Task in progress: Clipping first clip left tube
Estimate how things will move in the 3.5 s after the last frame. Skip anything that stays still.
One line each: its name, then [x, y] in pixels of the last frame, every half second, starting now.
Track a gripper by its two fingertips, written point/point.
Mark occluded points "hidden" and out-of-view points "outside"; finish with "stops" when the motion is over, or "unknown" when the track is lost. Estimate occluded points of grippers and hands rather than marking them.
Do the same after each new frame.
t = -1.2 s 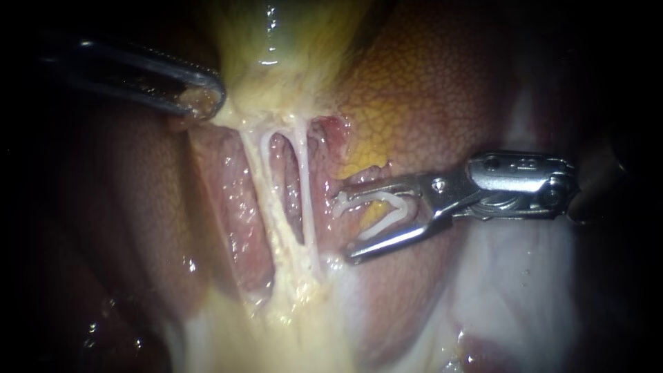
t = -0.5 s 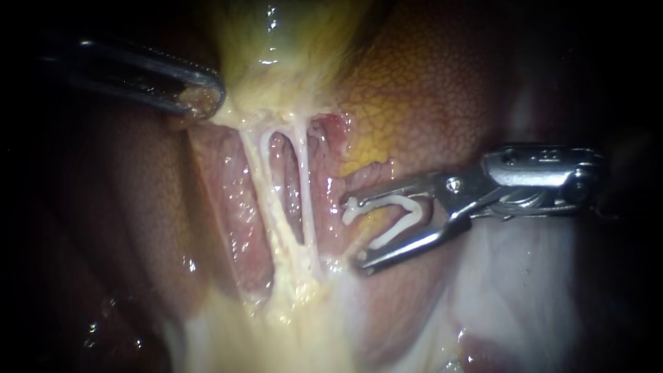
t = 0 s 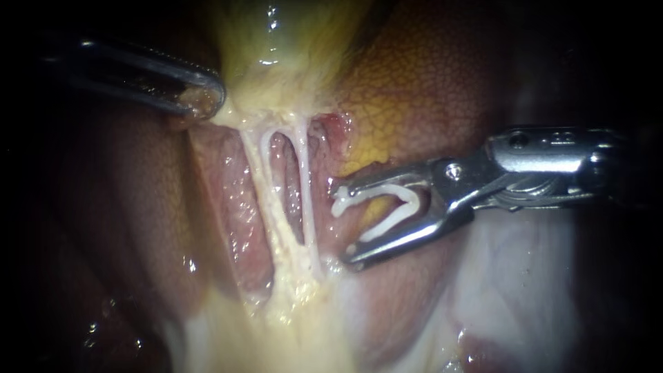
white surgical clip: [377, 210] [352, 212] [336, 213] [328, 212] [316, 226] [301, 249] [287, 273] [278, 282]
right gripper: [334, 190]/[349, 264] [310, 192]/[321, 264] [295, 193]/[304, 262] [290, 193]/[300, 258] [276, 212]/[288, 269] [258, 243]/[270, 290] [240, 274]/[252, 310] [229, 288]/[240, 312]

